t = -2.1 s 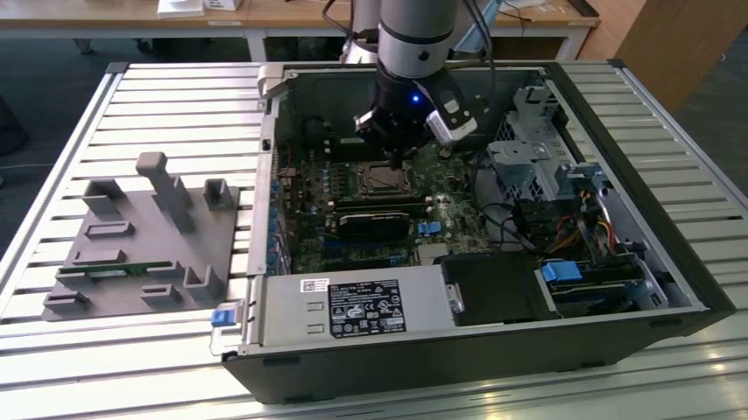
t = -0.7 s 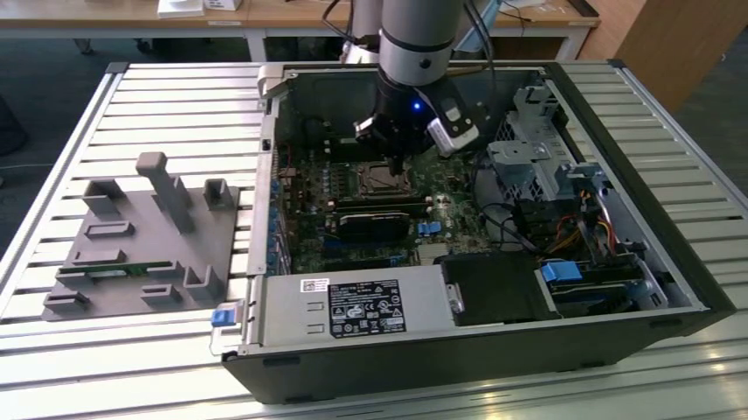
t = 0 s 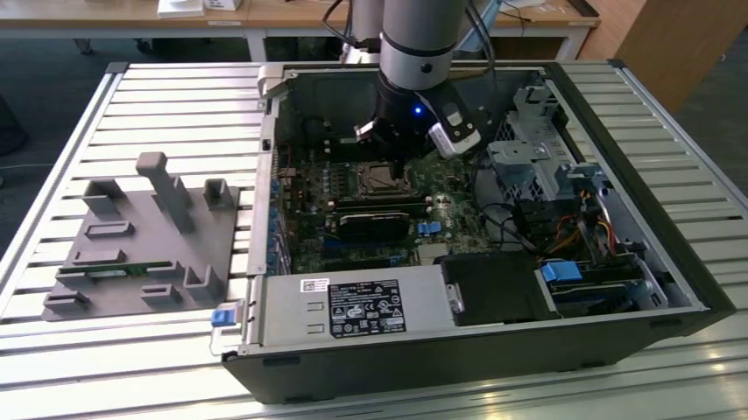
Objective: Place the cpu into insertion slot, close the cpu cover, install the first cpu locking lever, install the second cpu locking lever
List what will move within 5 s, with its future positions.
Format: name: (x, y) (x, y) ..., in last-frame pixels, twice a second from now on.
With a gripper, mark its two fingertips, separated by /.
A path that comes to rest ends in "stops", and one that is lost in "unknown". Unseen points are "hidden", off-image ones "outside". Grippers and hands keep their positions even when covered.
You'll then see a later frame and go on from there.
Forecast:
gripper: (396, 180)/(395, 180) (395, 182)/(395, 182) (395, 187)/(395, 187) (392, 189)/(392, 189) (383, 190)/(383, 190) (380, 193)/(380, 193) (379, 194)/(379, 194) (376, 195)/(376, 195) (371, 195)/(371, 195) stops

